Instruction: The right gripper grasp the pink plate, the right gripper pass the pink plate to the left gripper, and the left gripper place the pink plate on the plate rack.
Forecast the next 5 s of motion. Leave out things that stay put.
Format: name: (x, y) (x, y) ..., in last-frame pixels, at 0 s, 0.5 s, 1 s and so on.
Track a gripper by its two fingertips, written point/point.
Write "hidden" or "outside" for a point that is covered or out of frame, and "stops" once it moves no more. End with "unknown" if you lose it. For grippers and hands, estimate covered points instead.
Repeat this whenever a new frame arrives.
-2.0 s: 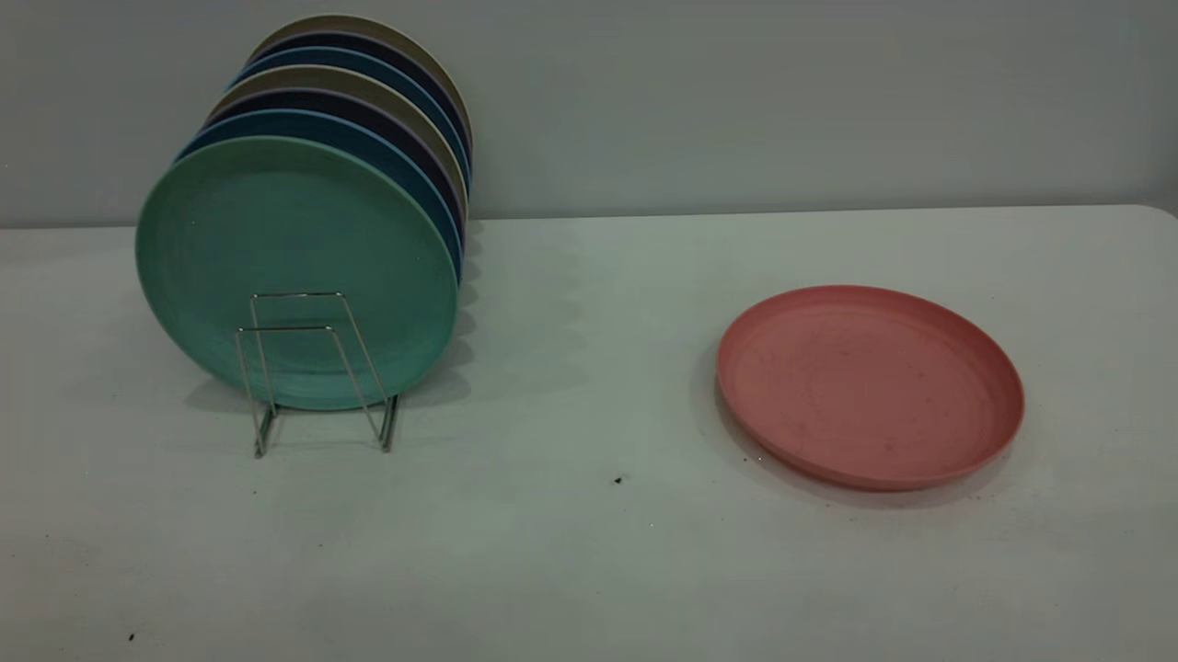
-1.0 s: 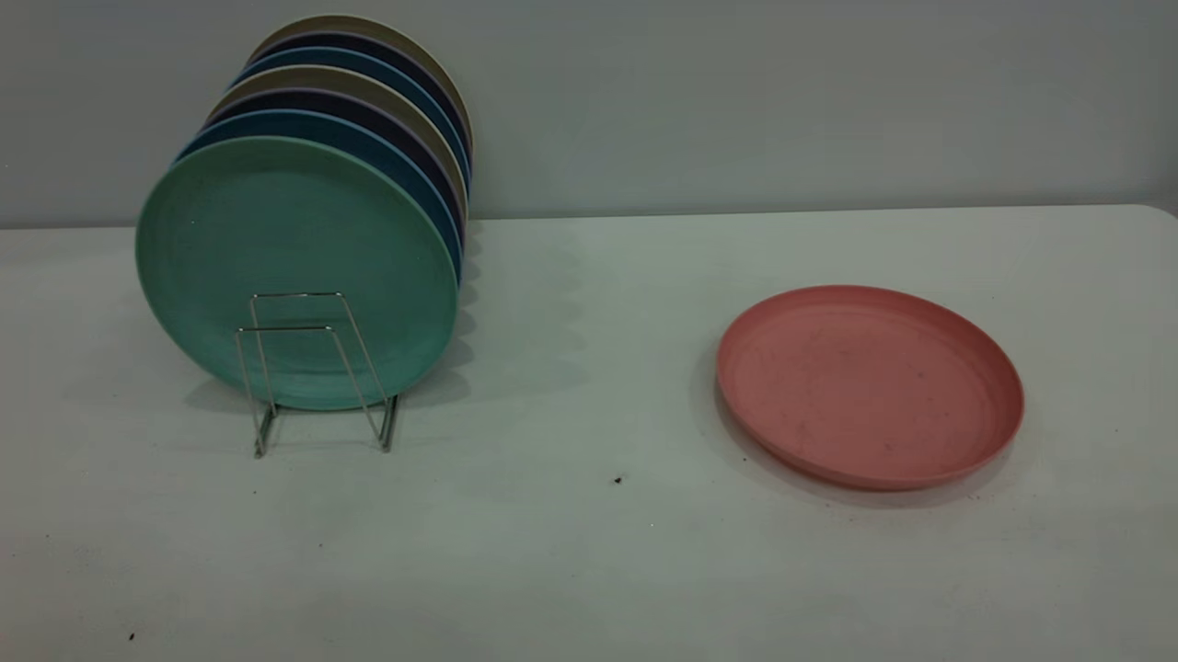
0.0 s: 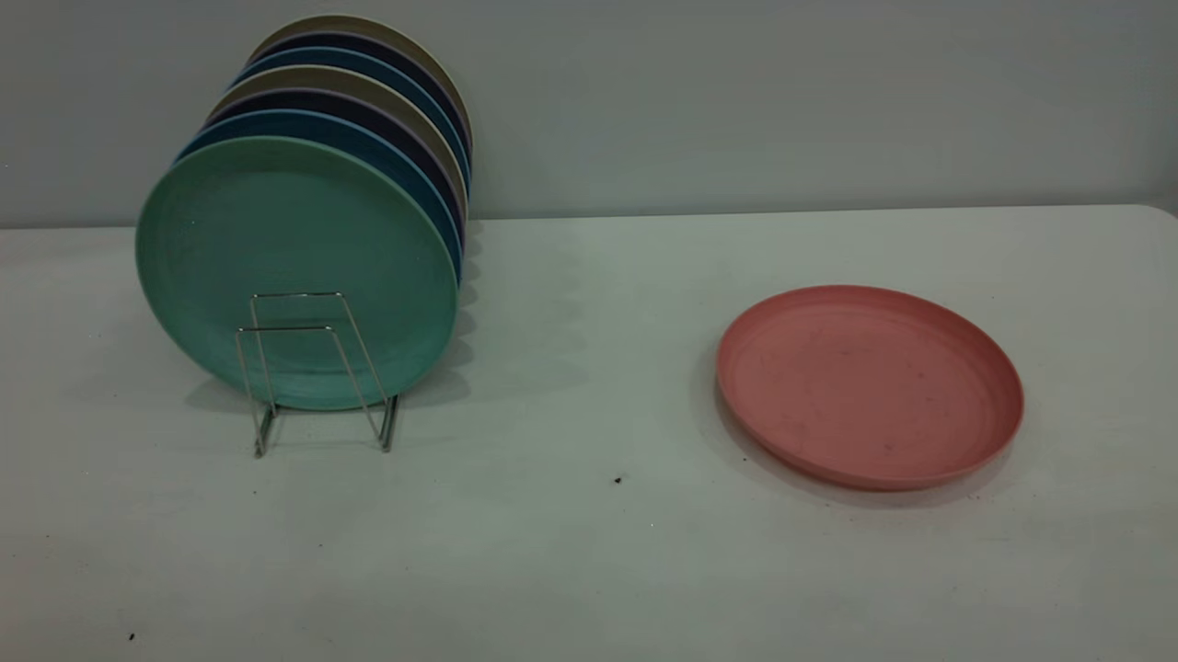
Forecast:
pink plate: (869, 386) (869, 386) (869, 386) (869, 386) (869, 386) (869, 386) (869, 386) (869, 386) (838, 396) (803, 380) (742, 348)
robot's left gripper: outside outside outside outside outside outside outside outside outside (1, 327)/(43, 295) (265, 308)/(299, 271)
robot's right gripper: outside outside outside outside (1028, 247)/(1091, 261) (1046, 353)/(1102, 369) (1009, 385)/(1060, 402) (979, 401)/(1024, 422) (960, 398)/(962, 399) (943, 340)/(944, 340) (897, 328)/(898, 328)

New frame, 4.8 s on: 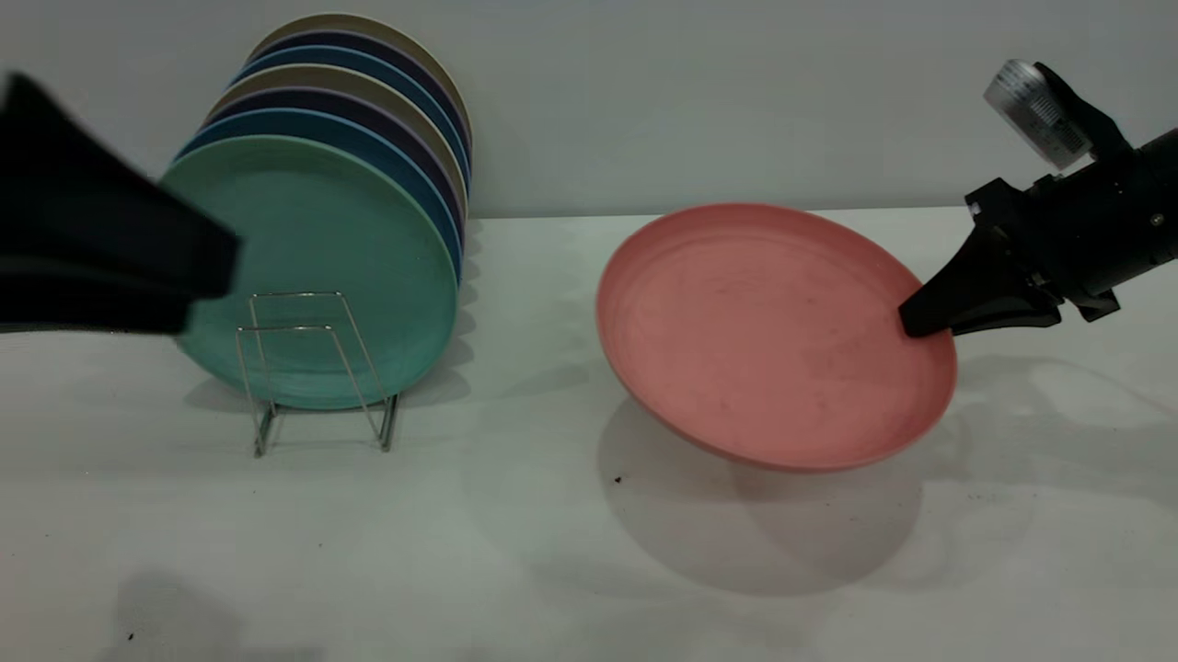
pink plate: (775, 336) (672, 370) (573, 372) (474, 374) (385, 369) (319, 324) (242, 213) (185, 143) (197, 147) (211, 203) (223, 256)
robot's left gripper: (200, 301)/(236, 265) (320, 354)/(353, 319) (327, 353)/(360, 318) (334, 343)/(351, 325) (326, 349)/(337, 342) (278, 227)/(288, 232) (236, 128)/(239, 143) (192, 22)/(189, 43) (220, 57)/(218, 76) (242, 119)/(240, 137) (254, 181)/(253, 197)
robot's right gripper: (907, 326)/(909, 327) (809, 346)/(810, 347) (682, 350)/(683, 351) (581, 344)/(584, 346) (597, 289)/(633, 327) (862, 257)/(887, 310) (1046, 395)/(1111, 420) (1089, 372)/(1160, 393) stops

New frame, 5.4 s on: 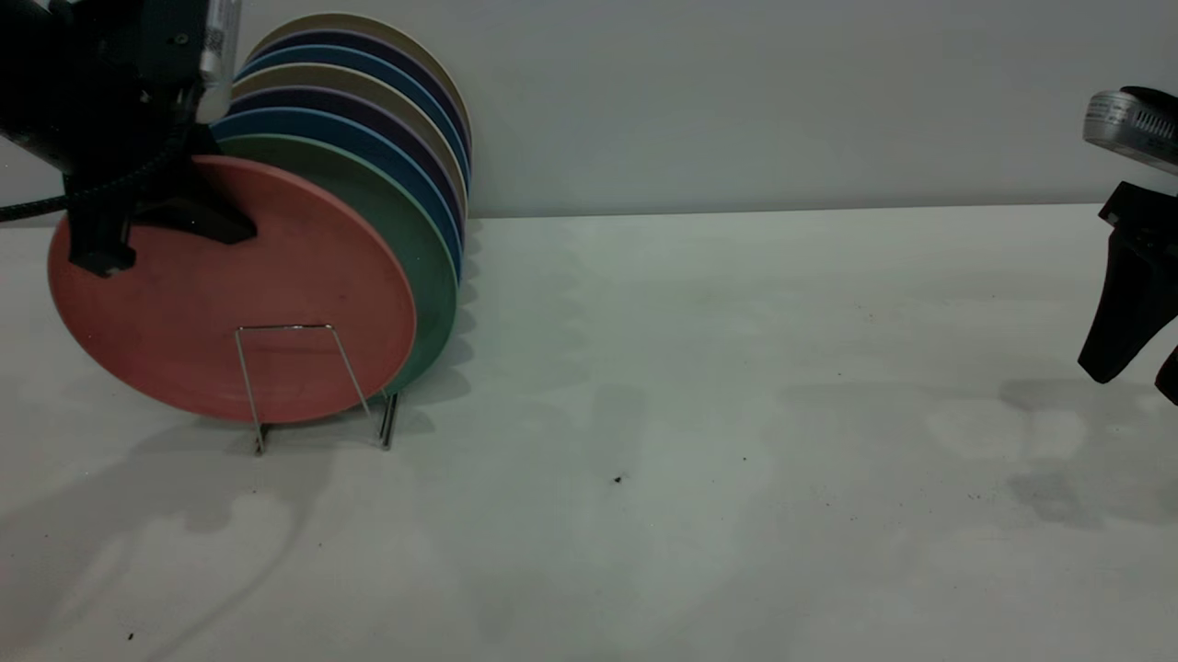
pink plate: (232, 289) (260, 297) (282, 303) stops
robot's left gripper: (261, 210)/(260, 228) (267, 184)/(263, 239) (253, 77)/(244, 140) (88, 14)/(142, 0) outside outside outside outside outside outside outside
robot's right gripper: (1089, 371)/(1160, 392) (1088, 370)/(1159, 391) (1096, 375)/(1167, 394) (1058, 357)/(1121, 363) (1112, 298)/outside outside outside outside outside outside outside

